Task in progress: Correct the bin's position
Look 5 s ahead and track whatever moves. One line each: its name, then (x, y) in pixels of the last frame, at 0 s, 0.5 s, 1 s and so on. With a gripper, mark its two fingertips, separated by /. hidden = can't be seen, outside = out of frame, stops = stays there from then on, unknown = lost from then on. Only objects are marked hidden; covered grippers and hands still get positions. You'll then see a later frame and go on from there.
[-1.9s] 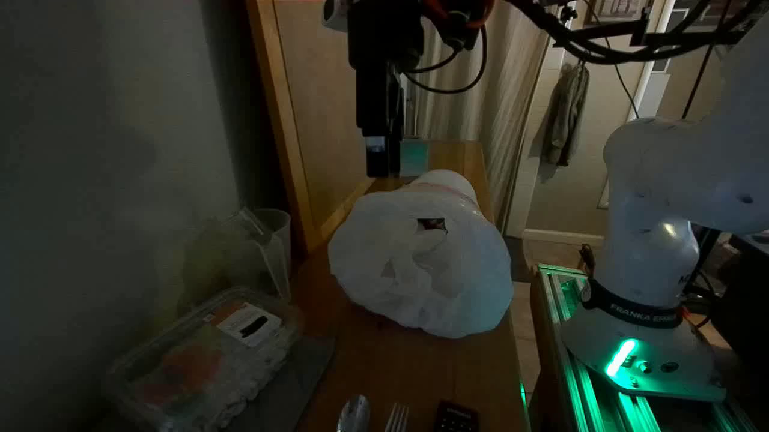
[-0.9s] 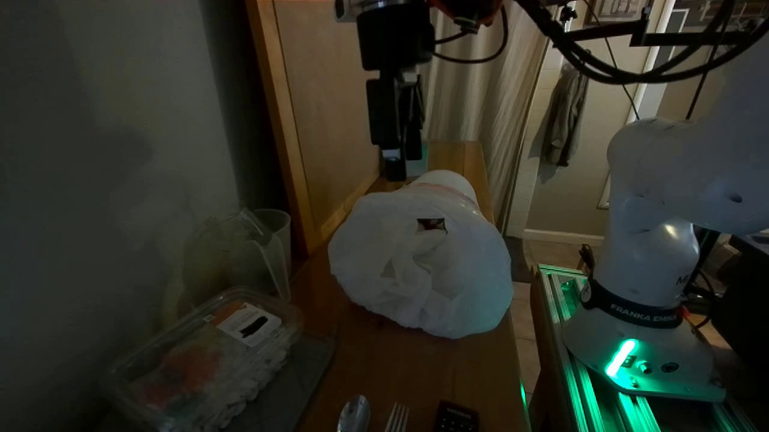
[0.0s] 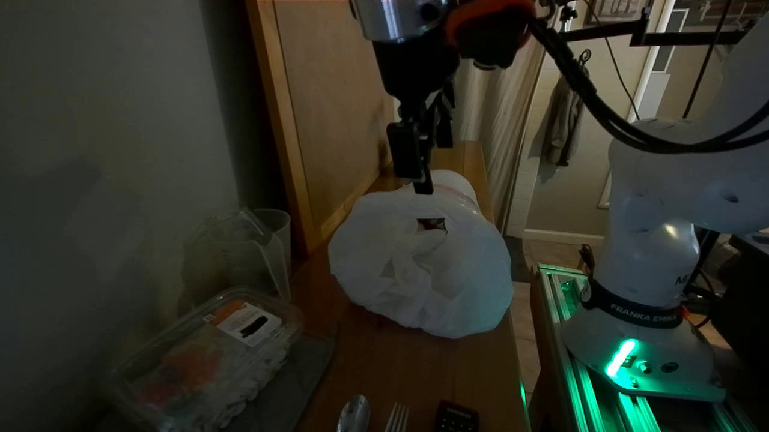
gripper: (444, 146)/(423, 188) (433, 161)/(414, 206) (431, 181)/(416, 227) (430, 199)/(423, 226) (426, 201)/(421, 216) (420, 193)/(420, 194) (421, 192)/(420, 193) (426, 182)/(418, 206) (421, 165)/(412, 215) (425, 178)/(419, 229) (422, 188)/(420, 219)

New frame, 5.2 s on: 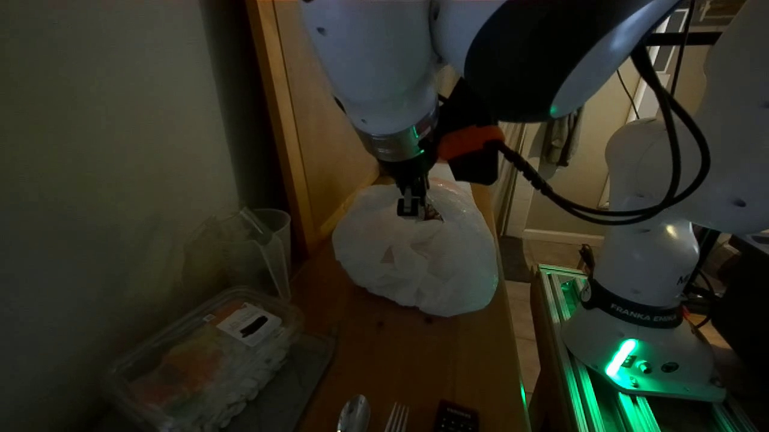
white bin with plastic liner: (417, 239) (414, 220) (415, 199) (418, 176) (419, 165) (416, 159) (395, 159) (390, 157) (391, 156) (391, 203) (391, 267)
gripper: (420, 187)/(418, 207) (418, 161)/(415, 170) (424, 141)/(421, 149) (431, 123)/(428, 129) (439, 112)/(434, 115) (444, 105)/(439, 106) (449, 122)/(443, 121) (460, 147)/(452, 144) (468, 149)/(460, 145) (482, 140)/(473, 135) (480, 171)/(470, 168)

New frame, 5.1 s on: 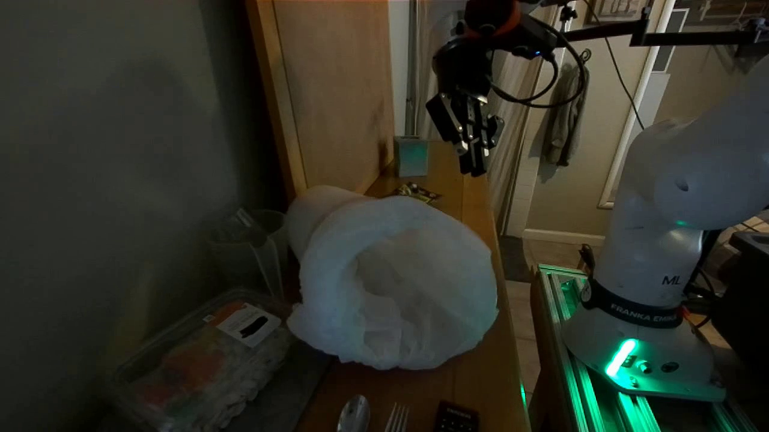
white bin with plastic liner: (390, 276) (392, 278) (392, 278) (392, 278) (392, 278) (392, 278) (392, 278) (392, 278) (391, 277) (390, 268) (395, 233)
gripper: (480, 175)/(470, 173) (485, 192)/(468, 190) (498, 172)/(469, 176) (513, 163)/(500, 186) (485, 166)/(483, 211) (464, 170)/(464, 220) (464, 176)/(469, 233) (455, 181)/(459, 241) (419, 189)/(417, 248) (405, 206)/(401, 235) (431, 197)/(429, 207)

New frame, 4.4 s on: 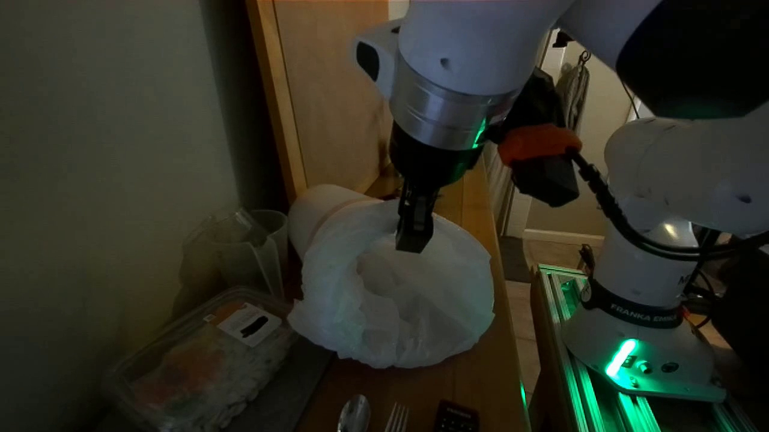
white bin with plastic liner: (389, 275) (394, 240) (399, 205) (405, 175) (418, 163) (426, 166) (425, 180) (420, 195) (410, 203) stops
gripper: (405, 201)/(401, 238) (423, 202)/(420, 215) (448, 159)/(446, 163) (452, 129)/(449, 130) (474, 115)/(471, 116) (485, 118)/(481, 118) (484, 117)/(480, 117) (490, 120)/(478, 119) (507, 99)/(472, 93) (544, 19)/(507, 18) outside

